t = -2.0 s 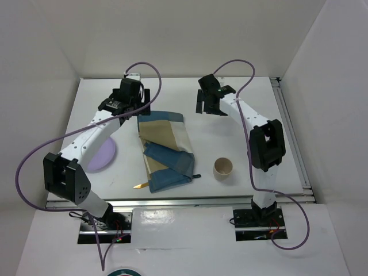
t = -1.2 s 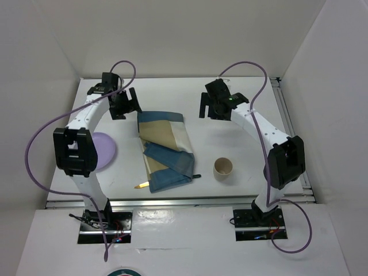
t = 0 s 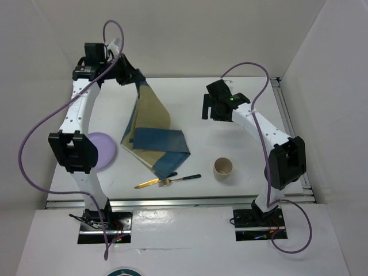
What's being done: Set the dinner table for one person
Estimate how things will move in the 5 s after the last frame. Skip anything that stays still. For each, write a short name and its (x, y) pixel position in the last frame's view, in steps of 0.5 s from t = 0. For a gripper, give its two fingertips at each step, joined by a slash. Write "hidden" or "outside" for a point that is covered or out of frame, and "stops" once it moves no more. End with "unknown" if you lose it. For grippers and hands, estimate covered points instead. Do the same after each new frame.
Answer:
blue and tan placemat: (153, 133) (160, 106) (182, 120) (181, 120) (181, 120) (182, 120) (180, 119) (180, 119) (179, 119) (176, 117) (174, 119)
robot's left gripper: (144, 78)/(144, 78) (175, 62)/(175, 62) (187, 92)/(198, 85) (141, 131)/(151, 122) (154, 154)/(166, 147) (162, 154)/(162, 154) (154, 147)/(154, 147) (154, 147)/(154, 147) (154, 147)/(154, 147) (145, 136)/(150, 132) (138, 149)/(153, 141)
robot's right gripper: (208, 117)/(227, 119) (213, 113)/(232, 116) (228, 110)/(247, 117) (188, 118)/(206, 118) (178, 123)/(196, 123) (176, 117)/(194, 117) (180, 109)/(197, 112) (179, 93)/(194, 99) (179, 89)/(193, 95) (180, 106)/(197, 109) (189, 114)/(207, 116)

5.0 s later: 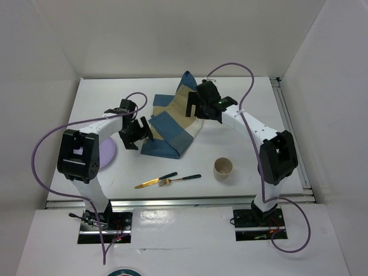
blue and tan placemat: (174, 119) (175, 118) (178, 116) (194, 111) (191, 132) (189, 132) (185, 132) (178, 103) (178, 117) (177, 123) (175, 124)
robot's left gripper: (138, 149)/(153, 140) (147, 151)/(154, 148) (151, 137)/(151, 137) (196, 99)/(196, 99) (159, 127)/(159, 127) (153, 130)/(153, 130) (154, 125)/(154, 125) (149, 90)/(149, 90) (130, 131)/(140, 121) (134, 116)/(134, 116) (138, 132)/(138, 132)
robot's right gripper: (189, 113)/(207, 116) (196, 113)/(214, 116) (205, 115)/(224, 119) (229, 113)/(246, 121) (218, 120)/(233, 127) (215, 140)/(230, 146) (209, 148)/(213, 149) (208, 111)/(208, 111) (212, 136)/(221, 140) (213, 125)/(218, 127) (201, 139)/(202, 139)

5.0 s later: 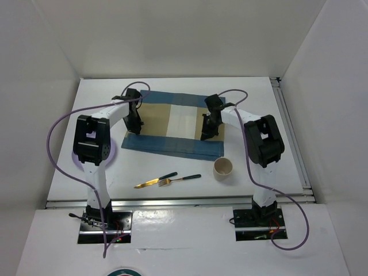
blue and tan placemat: (175, 124) (179, 133) stops
beige cup: (223, 168) (223, 168) (223, 168) (223, 168) (223, 168) (223, 168) (222, 165) (221, 124) (215, 108) (215, 103) (217, 104)
robot's left gripper: (138, 134)/(138, 134) (141, 150)/(141, 150) (141, 150)/(141, 150) (142, 147)/(142, 147) (136, 140)/(141, 138) (127, 126)/(138, 122) (126, 132)/(137, 128) (123, 131)/(134, 126) (115, 147)/(128, 140) (101, 158)/(116, 147) (94, 167)/(109, 153)
robot's right gripper: (202, 139)/(203, 139) (215, 146)/(215, 146) (216, 149)/(217, 149) (217, 149)/(217, 149) (218, 124)/(230, 128) (229, 157)/(245, 166) (230, 168)/(232, 169) (229, 124)/(229, 124) (219, 103)/(219, 103) (225, 104)/(225, 104) (214, 102)/(230, 107)

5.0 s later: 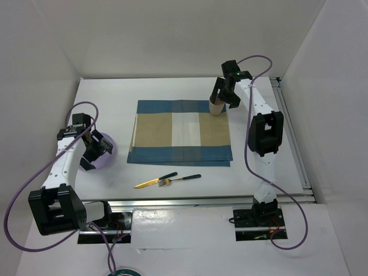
purple plate: (94, 152) (94, 152) (96, 148) (107, 137) (165, 115) (178, 124) stops
gold fork with dark handle: (179, 179) (179, 179) (179, 179) (179, 179) (179, 179) (179, 179) (179, 179) (179, 179) (179, 179) (179, 180) (165, 167)
gold knife with dark handle: (156, 181) (156, 181) (156, 181) (156, 181) (156, 181) (156, 181) (156, 181) (156, 181) (156, 180) (155, 177) (156, 168)
robot's left gripper: (95, 167)/(109, 153) (91, 175)/(100, 160) (94, 166)/(95, 164) (92, 151)/(92, 151) (146, 118)/(146, 118) (159, 130)/(159, 130) (156, 132)/(167, 129) (142, 112)/(155, 108) (128, 121)/(141, 116) (124, 120)/(136, 114) (121, 116)/(133, 110)
robot's right gripper: (215, 102)/(230, 107) (216, 87)/(234, 94) (222, 87)/(240, 95) (226, 87)/(243, 95) (229, 95)/(247, 103) (234, 107)/(252, 114) (227, 123)/(245, 127) (181, 171)/(192, 161) (180, 181)/(186, 169) (182, 183)/(184, 179) (186, 188)/(187, 185)

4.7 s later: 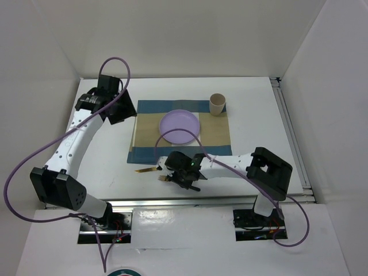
gold fork with dark handle: (179, 183) (153, 152) (142, 128) (147, 130) stops
gold knife with dark handle: (156, 168) (156, 168) (156, 168) (156, 168) (156, 168) (156, 168) (156, 168) (157, 168) (160, 171) (192, 153) (217, 134)
robot's left gripper: (123, 119)/(135, 114) (112, 107)/(124, 101) (93, 106)/(106, 98) (97, 113)/(110, 105) (97, 113)/(109, 105) (98, 113)/(110, 106) (101, 117)/(114, 110) (103, 119)/(115, 112) (106, 119)/(118, 113) (126, 127)/(138, 122) (132, 134)/(144, 130)
robot's right gripper: (182, 186)/(183, 183) (174, 174)/(175, 171) (139, 130)/(142, 129) (145, 131)/(148, 131) (141, 132)/(152, 133) (145, 134)/(156, 128) (165, 170)/(171, 160) (164, 170)/(167, 165) (166, 182)/(167, 179) (197, 155)/(200, 153) (219, 141)/(222, 141)

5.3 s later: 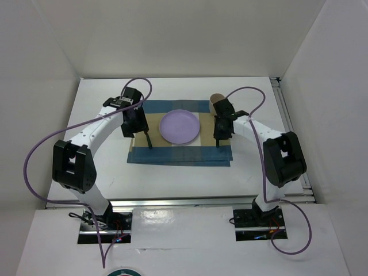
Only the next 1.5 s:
robot's left gripper: (133, 136)/(145, 133) (134, 138)/(146, 134) (128, 123)/(142, 119) (120, 123)/(136, 120)
robot's right gripper: (217, 138)/(219, 138) (208, 140)/(222, 142) (238, 116)/(257, 126) (252, 128)/(270, 140)

